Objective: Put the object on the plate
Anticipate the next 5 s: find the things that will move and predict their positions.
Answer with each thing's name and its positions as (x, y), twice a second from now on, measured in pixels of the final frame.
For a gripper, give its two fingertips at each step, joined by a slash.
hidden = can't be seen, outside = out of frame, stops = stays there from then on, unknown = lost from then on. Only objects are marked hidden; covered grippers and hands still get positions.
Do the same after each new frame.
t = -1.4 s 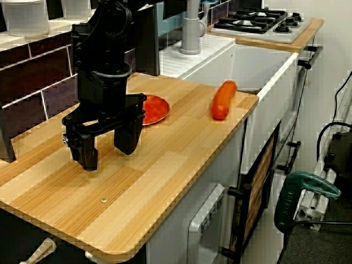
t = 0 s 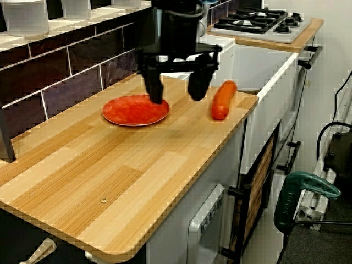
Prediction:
orange-red toy sausage: (223, 100) (223, 100) (223, 100) (223, 100) (222, 100) (190, 93) (158, 86) (126, 79) (131, 89) (141, 100) (139, 105)
black robot gripper: (157, 103)/(197, 100) (182, 97)/(220, 97) (207, 92)/(242, 94) (212, 95)/(245, 97) (204, 104)/(235, 105) (173, 99)/(203, 97) (143, 93)/(170, 89) (112, 87)/(137, 81) (119, 96)/(142, 91) (131, 108)/(155, 103) (129, 112)/(160, 107)

